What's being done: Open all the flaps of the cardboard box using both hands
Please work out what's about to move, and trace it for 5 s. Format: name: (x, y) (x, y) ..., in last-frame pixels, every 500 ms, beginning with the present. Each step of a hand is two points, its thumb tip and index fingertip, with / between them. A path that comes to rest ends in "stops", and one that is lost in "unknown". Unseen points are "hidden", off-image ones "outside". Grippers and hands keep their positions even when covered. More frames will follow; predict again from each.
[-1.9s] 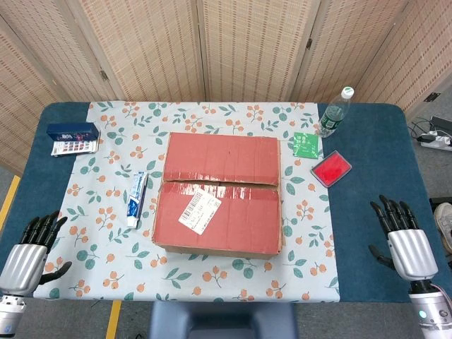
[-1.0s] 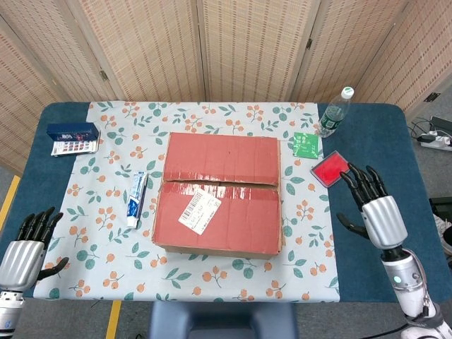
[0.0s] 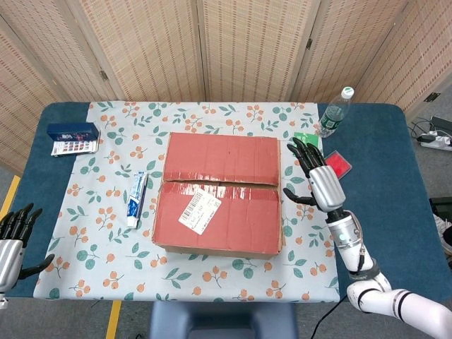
left robot hand: (53, 256)/(41, 210) (46, 256)/(32, 210) (42, 255)/(26, 209) (38, 252)/(20, 206) (30, 250)/(10, 204) (32, 249)/(13, 204) (42, 250)/(26, 205) (54, 249)/(43, 205) (53, 249)/(41, 204) stops
right robot hand: (285, 189)/(288, 145) (274, 187)/(277, 142) (268, 175)/(271, 127) (265, 140)/(272, 91) (269, 111)/(279, 63) (268, 108)/(278, 61) (269, 139)/(274, 90) (290, 182)/(293, 141) (285, 197)/(281, 173) (279, 202)/(271, 185) (276, 208)/(265, 186)

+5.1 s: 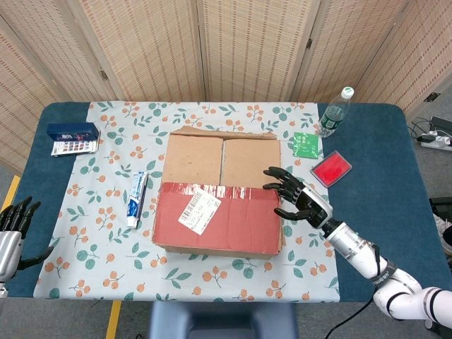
right robot hand: (275, 210)/(264, 186) (275, 215)/(259, 189) (280, 238)/(262, 206) (283, 272)/(262, 234) (289, 305)/(262, 264) (289, 310)/(265, 259) (274, 275)/(259, 230) (248, 231)/(240, 224) (233, 217)/(226, 209) (225, 215)/(216, 209) (219, 219)/(211, 212)

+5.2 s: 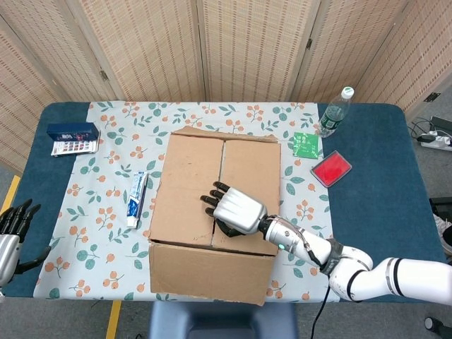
red cardboard box: (218, 196) (218, 196) (218, 196) (218, 196) (218, 196) (220, 196) (226, 196) stops
left robot hand: (49, 247)/(40, 206) (47, 247)/(37, 206) (47, 247)/(36, 206) (47, 247)/(37, 206) (46, 249)/(35, 206) (46, 249)/(35, 206) (49, 248)/(38, 206) (52, 248)/(42, 207) (54, 249)/(45, 207) (56, 250)/(48, 208) (57, 249)/(49, 208)
right robot hand: (217, 220)/(209, 213) (215, 220)/(207, 212) (221, 218)/(212, 209) (222, 217)/(213, 208) (217, 218)/(208, 210) (226, 216)/(218, 208) (242, 212)/(232, 202) (259, 212)/(248, 200) (279, 214)/(267, 201) (305, 216)/(293, 201) (335, 220)/(322, 205)

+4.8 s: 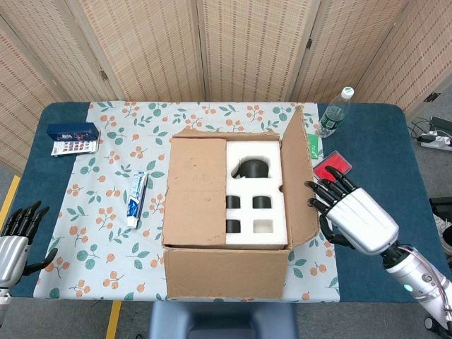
left robot hand: (56, 249)/(49, 208) (58, 249)/(50, 208) (63, 249)/(58, 208) (76, 248)/(77, 206) (101, 222)/(121, 192) (147, 219)/(164, 214) (182, 213)/(194, 214) (209, 204)/(223, 203) (227, 205)/(241, 203) (229, 204)/(242, 199) (224, 198)/(236, 194)
right robot hand: (322, 218)/(309, 202) (353, 223)/(341, 209) (368, 230)/(357, 211) (383, 241)/(380, 209) (381, 246)/(378, 211) (380, 248)/(377, 213) (381, 246)/(378, 211) (381, 245)/(377, 211) (388, 246)/(385, 211) (390, 249)/(386, 213) (387, 251)/(382, 216)

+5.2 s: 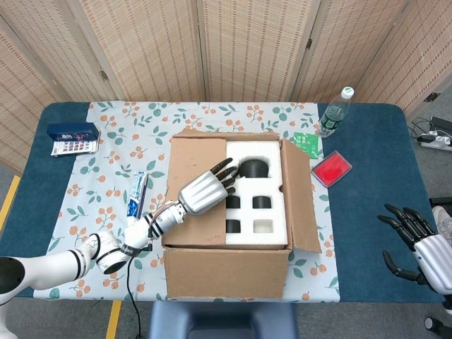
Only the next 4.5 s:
left robot hand: (221, 196)/(234, 191) (215, 190)/(228, 186) (209, 184)/(221, 179) (196, 175)/(207, 167) (176, 166)/(186, 154) (152, 154)/(161, 141) (128, 147)/(137, 133) (103, 157)/(112, 136) (70, 217)/(68, 172) (42, 259)/(29, 215)
right robot hand: (385, 251)/(379, 217) (383, 252)/(376, 217) (381, 252)/(374, 218) (378, 254)/(371, 220) (374, 254)/(366, 221) (372, 253)/(365, 219) (371, 252)/(364, 218) (369, 251)/(362, 217) (366, 248)/(361, 215) (365, 247)/(364, 215)

